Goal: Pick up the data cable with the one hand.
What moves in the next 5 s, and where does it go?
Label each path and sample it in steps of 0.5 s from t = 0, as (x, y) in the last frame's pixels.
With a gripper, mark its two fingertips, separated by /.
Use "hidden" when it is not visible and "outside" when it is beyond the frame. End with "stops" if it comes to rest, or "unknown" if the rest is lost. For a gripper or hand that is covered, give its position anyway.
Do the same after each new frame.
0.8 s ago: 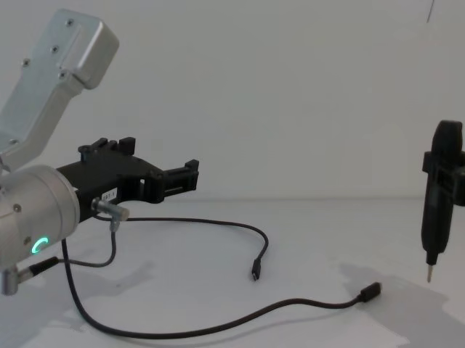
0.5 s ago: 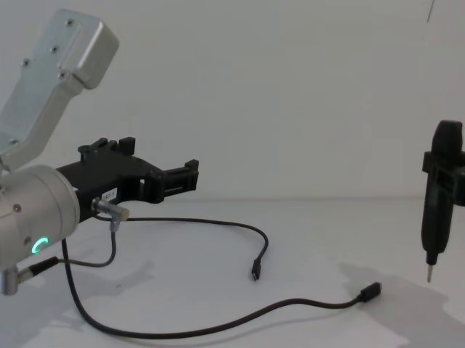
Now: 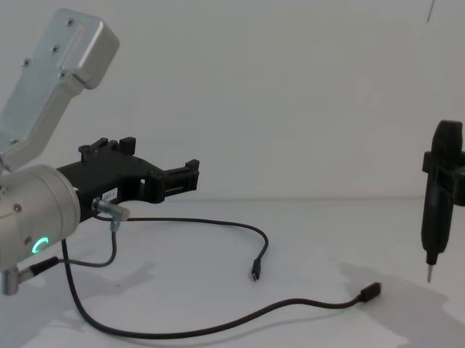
black data cable: (202, 283) (202, 283) (202, 283) (202, 283) (202, 283) (202, 283) (202, 283) (202, 283) (202, 283) (201, 278) (199, 271)
black test pen: (440, 196) (440, 196) (440, 196) (440, 196) (440, 196) (440, 196) (440, 196) (440, 196) (440, 196) (438, 183) (434, 161)
left gripper: (194, 169)/(130, 145) (196, 169)/(133, 145) (205, 174)/(146, 148) (222, 192)/(170, 162) (251, 230)/(207, 195) (287, 273)/(246, 234) (307, 294)/(266, 259) (304, 301)/(277, 277) (301, 308)/(288, 295) (295, 300)/(289, 291) (287, 282)/(283, 273)
right gripper: (438, 170)/(428, 161) (438, 170)/(428, 161) (438, 170)/(428, 161) (438, 170)/(428, 161) (438, 170)/(428, 161) (438, 170)/(428, 161) (438, 170)/(428, 161) (438, 170)/(428, 161) (438, 170)/(428, 161) (436, 157)/(426, 148) (431, 135)/(424, 127)

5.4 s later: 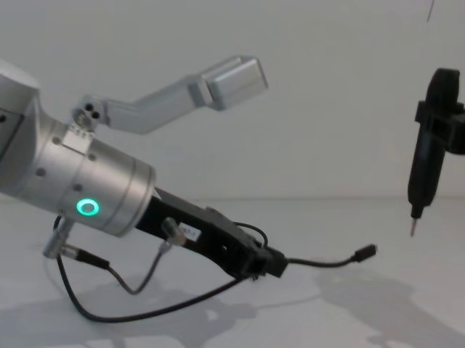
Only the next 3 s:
black data cable: (198, 265) (190, 246) (188, 243) stops
black test pen: (431, 144) (420, 112) (405, 103) (395, 99) (392, 103) (390, 106) (388, 109)
left gripper: (281, 267)/(278, 259) (267, 231)/(264, 223) (264, 224)/(261, 216) (262, 219)/(259, 211) stops
right gripper: (428, 117)/(421, 110) (416, 81)/(411, 75) (401, 73)/(396, 66) (391, 69)/(387, 63) (388, 74)/(384, 67) (385, 78)/(382, 71) (384, 81)/(380, 74)

